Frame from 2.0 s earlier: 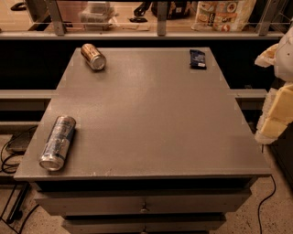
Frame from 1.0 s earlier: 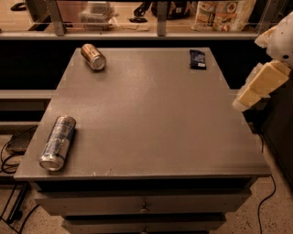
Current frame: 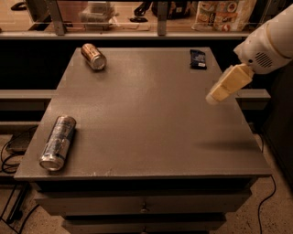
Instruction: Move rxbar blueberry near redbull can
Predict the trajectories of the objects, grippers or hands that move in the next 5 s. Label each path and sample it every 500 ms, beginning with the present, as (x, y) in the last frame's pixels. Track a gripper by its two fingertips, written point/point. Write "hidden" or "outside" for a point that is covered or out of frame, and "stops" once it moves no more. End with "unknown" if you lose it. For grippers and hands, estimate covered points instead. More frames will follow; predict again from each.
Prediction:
robot gripper: (209, 100)/(235, 50) (203, 92)/(233, 50) (197, 85)/(231, 49) (190, 76)/(224, 47) (181, 67)/(217, 45) (178, 67)/(213, 45) (174, 67)/(208, 46) (173, 64)/(207, 47) (175, 62)/(208, 48) (178, 61)/(207, 50) (183, 61)/(203, 52)

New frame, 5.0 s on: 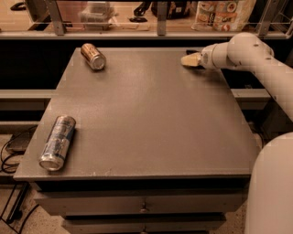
dark blue rxbar blueberry bar: (195, 59) (185, 61) (177, 53) (172, 45) (162, 52) (149, 63) (140, 74) (133, 81) (116, 99) (103, 115) (102, 124)
robot gripper: (183, 61)/(203, 52) (178, 60)/(188, 54) (171, 52)/(178, 47) (166, 45)/(173, 39) (158, 53)/(165, 45) (146, 65)/(153, 54) (137, 77)/(143, 64) (130, 85)/(135, 70) (113, 104)/(115, 87) (101, 120)/(101, 101) (98, 130)/(98, 111)

